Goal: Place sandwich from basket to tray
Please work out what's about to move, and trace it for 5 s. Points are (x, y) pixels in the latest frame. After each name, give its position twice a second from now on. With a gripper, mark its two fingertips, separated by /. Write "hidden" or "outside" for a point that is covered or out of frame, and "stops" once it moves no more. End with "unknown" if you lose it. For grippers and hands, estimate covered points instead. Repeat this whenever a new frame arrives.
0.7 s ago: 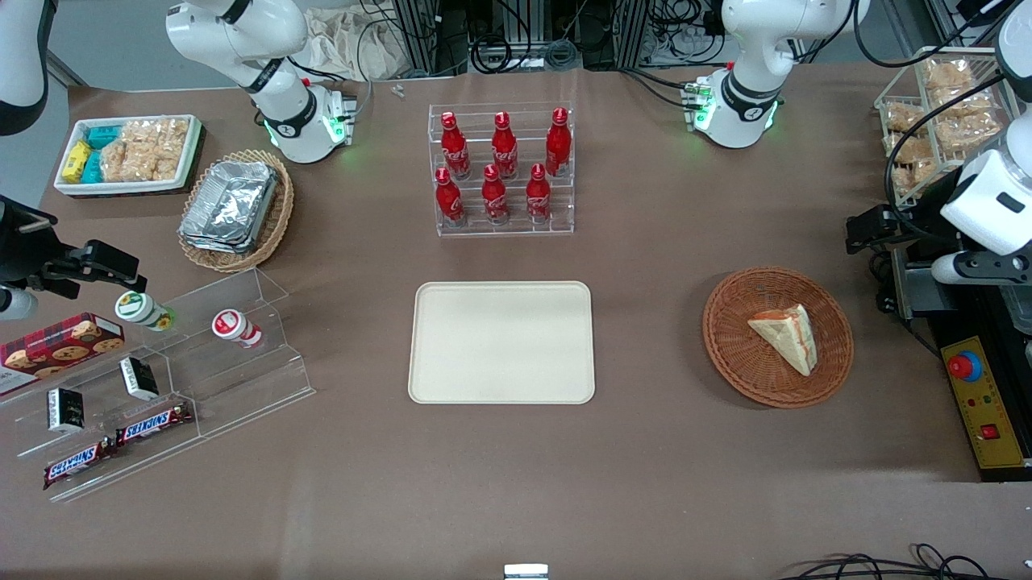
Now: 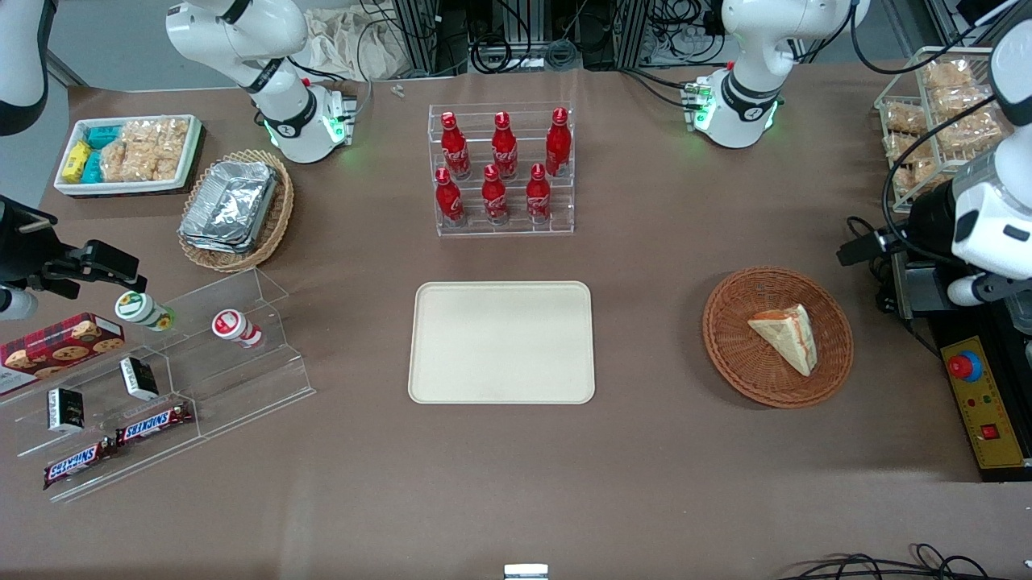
triangular sandwich: (785, 337) (785, 337) (785, 337) (785, 336) (789, 321) (792, 307) (757, 301) (613, 319) (583, 332) (576, 343) (576, 343)
gripper: (846, 270)/(899, 250) (820, 316)/(860, 288) (801, 338)/(831, 309) (785, 346)/(812, 318) (786, 341)/(799, 326) (807, 320)/(814, 313) (751, 286)/(762, 283) (610, 301)/(620, 300) (568, 323)/(578, 323) (573, 338)/(583, 337) (562, 340)/(592, 336)

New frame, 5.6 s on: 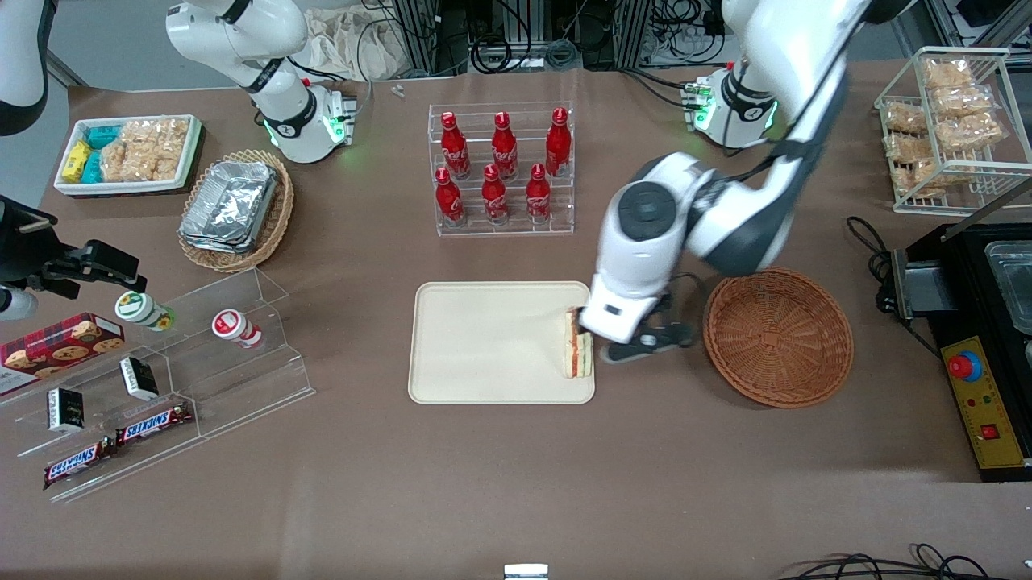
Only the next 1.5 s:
gripper: (593, 340)/(641, 325) (689, 316)/(745, 307) (781, 266)/(844, 264) (852, 236)/(918, 235)

